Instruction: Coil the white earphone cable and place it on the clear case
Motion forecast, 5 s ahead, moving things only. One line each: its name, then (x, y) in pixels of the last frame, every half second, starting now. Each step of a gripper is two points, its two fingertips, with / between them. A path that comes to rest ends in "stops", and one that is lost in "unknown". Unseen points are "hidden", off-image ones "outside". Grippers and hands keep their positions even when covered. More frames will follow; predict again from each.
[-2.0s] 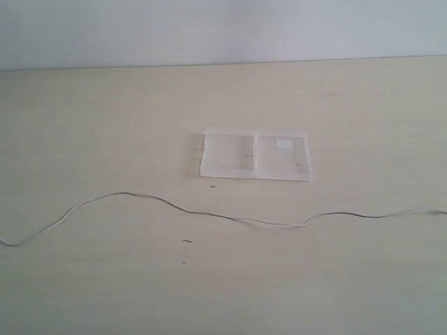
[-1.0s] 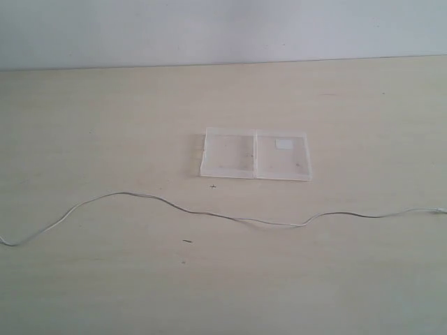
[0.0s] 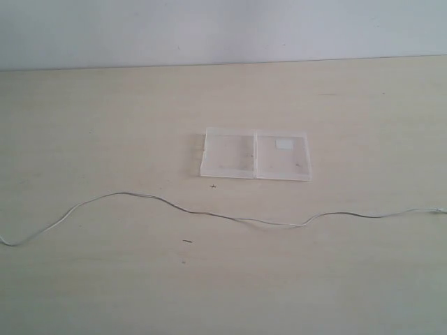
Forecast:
white earphone cable: (222, 216) (222, 216) (222, 216) (222, 216) (222, 216) (222, 216) (222, 216) (222, 216) (222, 216) (222, 216) (223, 200)
robot's right gripper: outside outside outside outside (377, 108)/(377, 108) (334, 194)/(333, 191) (338, 185)/(339, 169) (303, 211)/(305, 186) (291, 221)/(290, 195) (298, 241)/(294, 211) (295, 241)/(292, 211)

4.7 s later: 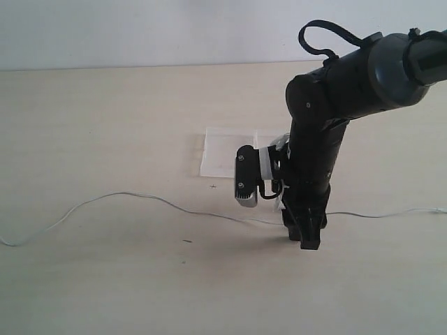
white earphone cable: (222, 216) (223, 190) (224, 164) (242, 143) (284, 132) (325, 120) (332, 118) (320, 123) (318, 126) (316, 127) (313, 127)
robot's left gripper: outside outside outside outside outside outside outside outside outside outside (43, 51)/(44, 52)
robot's right gripper: (297, 240)/(294, 211) (287, 239)/(286, 210) (291, 208)/(291, 208) outside outside outside outside outside outside outside outside

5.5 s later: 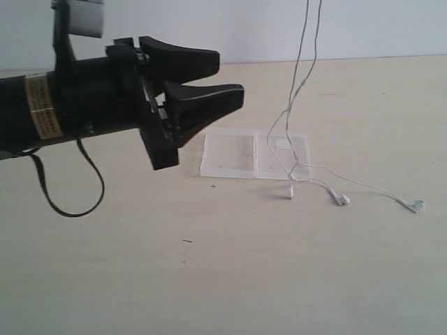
white earphone cable: (307, 127) (308, 127) (310, 127) (311, 128) (312, 128) (312, 127) (314, 123) (310, 104) (287, 74) (265, 66) (265, 81)
robot's left gripper: (221, 58)/(246, 94) (285, 100)/(319, 130) (288, 96)/(320, 129) (278, 86)/(312, 116) (288, 104)/(319, 132) (290, 100)/(322, 128) (303, 115)/(305, 116) (295, 88)/(296, 89) (256, 19)/(257, 21) outside outside
robot's right gripper: outside outside outside outside outside outside outside outside outside (433, 32)/(434, 32) (341, 108)/(341, 108)

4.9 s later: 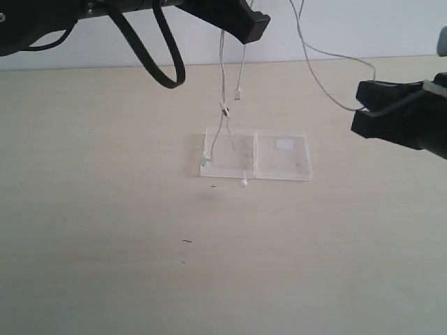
white earphone cable: (265, 80) (265, 85) (264, 89) (256, 96) (258, 97) (253, 98) (253, 102) (267, 105) (270, 109) (268, 112) (268, 112)
robot's left gripper: outside outside outside outside outside (243, 1)/(244, 2) (254, 25)/(255, 26) (266, 24)/(267, 25) (276, 27)/(277, 28) stops
robot's right gripper: (360, 88)/(361, 88) (290, 134)/(311, 125) (312, 96)/(353, 90) (306, 79)/(364, 43) (275, 105)/(329, 63) (270, 118)/(321, 79) (271, 118)/(323, 76) (271, 116)/(324, 81) (251, 115)/(309, 77) (244, 100)/(302, 69) (254, 128)/(309, 90)

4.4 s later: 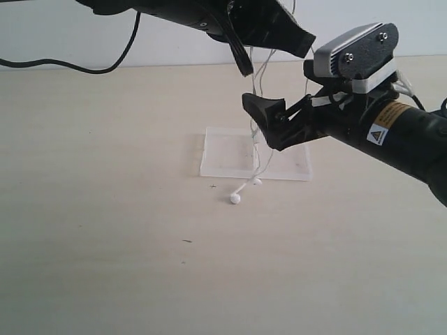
robot's right gripper: (245, 100)/(303, 68) (252, 129)/(306, 93) (275, 103)/(339, 77) (282, 86)/(349, 68) (247, 105)/(310, 79) (250, 97)/(313, 75) (259, 88)/(324, 70) (251, 84)/(313, 69) (235, 102)/(293, 83) (232, 100)/(289, 82) (254, 92)/(269, 88)

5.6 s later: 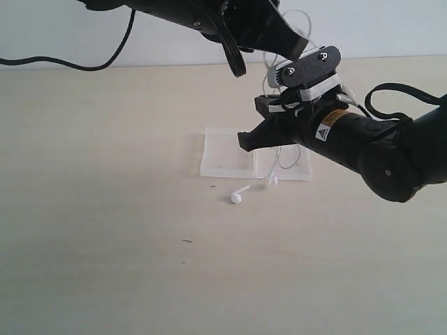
white earphone cable: (279, 114) (305, 105) (305, 81) (290, 85) (281, 93) (291, 96) (295, 99) (298, 110) (306, 105) (314, 100) (311, 96)
robot's left gripper: (261, 24)/(283, 37) outside outside outside outside outside outside outside outside outside outside
robot's right gripper: (258, 103)/(259, 103) (275, 70)/(275, 70) (274, 27)/(274, 27) (258, 44)/(258, 44) (261, 67)/(261, 67) (265, 59)/(266, 59) (267, 69)/(267, 69) (313, 67)/(313, 67) (343, 25)/(343, 24) (305, 47)/(305, 47) (297, 41)/(297, 41)

